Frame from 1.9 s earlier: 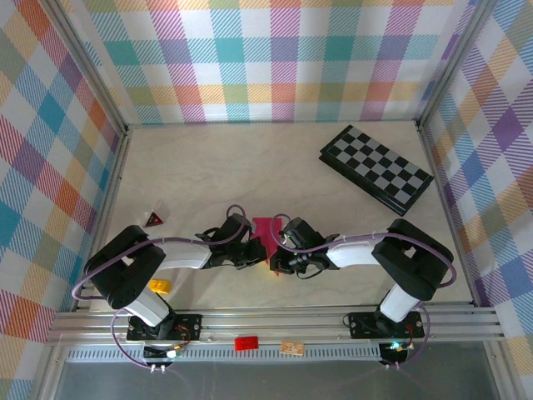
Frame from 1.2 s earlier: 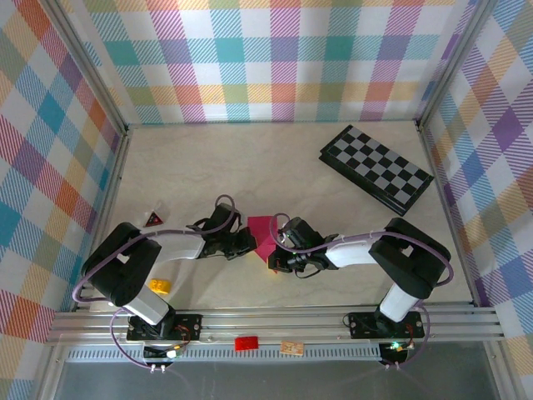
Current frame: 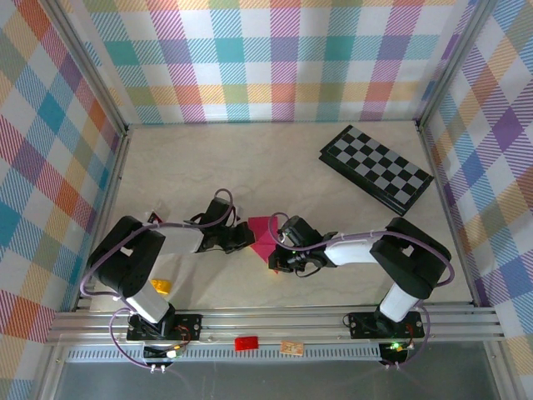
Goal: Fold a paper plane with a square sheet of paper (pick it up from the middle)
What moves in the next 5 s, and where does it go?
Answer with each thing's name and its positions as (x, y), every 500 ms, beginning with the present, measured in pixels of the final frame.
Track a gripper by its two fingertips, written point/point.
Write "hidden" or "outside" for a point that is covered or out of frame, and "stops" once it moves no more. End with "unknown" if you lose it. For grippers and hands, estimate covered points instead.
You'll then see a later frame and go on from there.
robot's left gripper: (254, 241)/(254, 241) (254, 240)/(254, 240) (255, 240)/(255, 240) (255, 240)/(255, 240) (255, 240)/(256, 240) (255, 240)/(256, 240) (255, 240)/(255, 240) (243, 242)/(249, 239) (238, 242)/(248, 237) (243, 242)/(250, 238) (250, 241)/(256, 236)
robot's right gripper: (270, 267)/(271, 267) (258, 254)/(259, 255) (274, 269)/(276, 269) (256, 253)/(258, 253) (270, 267)/(273, 267) (275, 266)/(278, 267) (272, 265)/(276, 265) (284, 251)/(298, 251) (283, 253)/(297, 252) (280, 249)/(294, 249) (280, 254)/(291, 252)

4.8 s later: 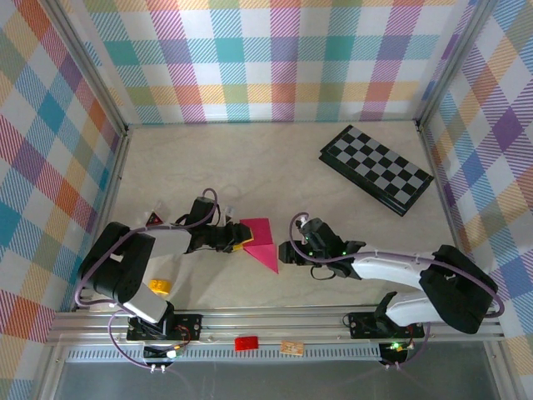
robot's left gripper: (246, 242)/(252, 237) (250, 236)/(256, 231) (254, 232)/(259, 227) (254, 231)/(259, 226) (256, 230)/(261, 225) (255, 228)/(256, 228) (255, 226)/(256, 225) (257, 225)/(259, 224) stops
robot's right gripper: (280, 252)/(293, 251) (279, 254)/(289, 253) (274, 260)/(277, 259) (273, 266)/(276, 266) (279, 266)/(281, 266) (277, 264)/(284, 262) (281, 259)/(291, 252) (274, 263)/(282, 253) (275, 258)/(281, 250) stops

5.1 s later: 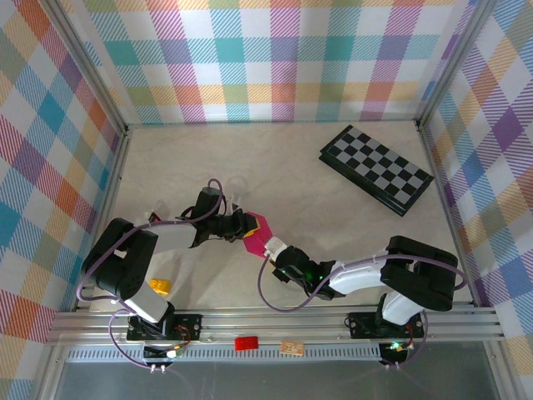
robot's left gripper: (258, 228)/(260, 226) (258, 228)/(260, 227) (258, 227)/(260, 226) (256, 229)/(260, 226) (235, 223)/(250, 216) (233, 225)/(249, 218) (234, 226)/(249, 219) (244, 224)/(248, 222) (259, 230)/(260, 230) (265, 235)/(265, 235) (266, 234)/(267, 233)

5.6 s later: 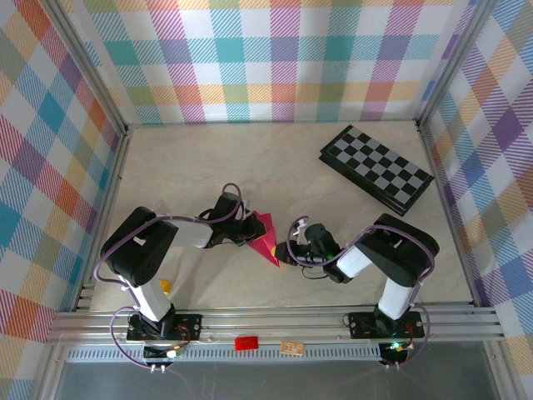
robot's right gripper: (273, 251)/(274, 252) (273, 252)/(274, 252) (273, 252)/(273, 252) (273, 252)/(273, 252) (272, 251)/(273, 252) (275, 249)/(283, 251) (264, 244)/(265, 244) (267, 250)/(268, 250) (273, 256)/(273, 257) (274, 259)/(275, 259) (263, 242)/(264, 242)

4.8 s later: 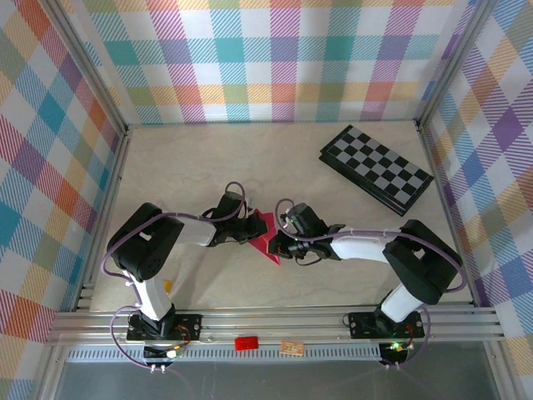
robot's right gripper: (269, 250)/(269, 250) (265, 247)/(266, 247) (269, 253)/(270, 253) (275, 260)/(276, 260) (280, 266)/(281, 266) (271, 252)/(272, 252) (268, 252)/(268, 252) (268, 256)/(269, 256) (268, 256)/(268, 256) (268, 256)/(269, 256) (276, 253)/(276, 253)

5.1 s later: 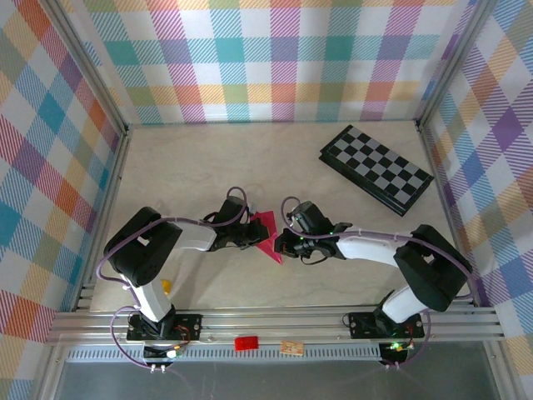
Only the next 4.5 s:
robot's left gripper: (268, 236)/(268, 236) (268, 236)/(268, 235) (268, 236)/(268, 236) (268, 236)/(268, 236) (266, 236)/(266, 236) (273, 239)/(273, 239) (270, 238)/(270, 238) (262, 225)/(262, 225) (251, 215)/(251, 215) (263, 216)/(263, 216)
robot's right gripper: (275, 249)/(276, 250) (271, 252)/(272, 252) (283, 266)/(284, 266) (276, 252)/(277, 252) (273, 250)/(273, 250) (277, 256)/(277, 256) stops

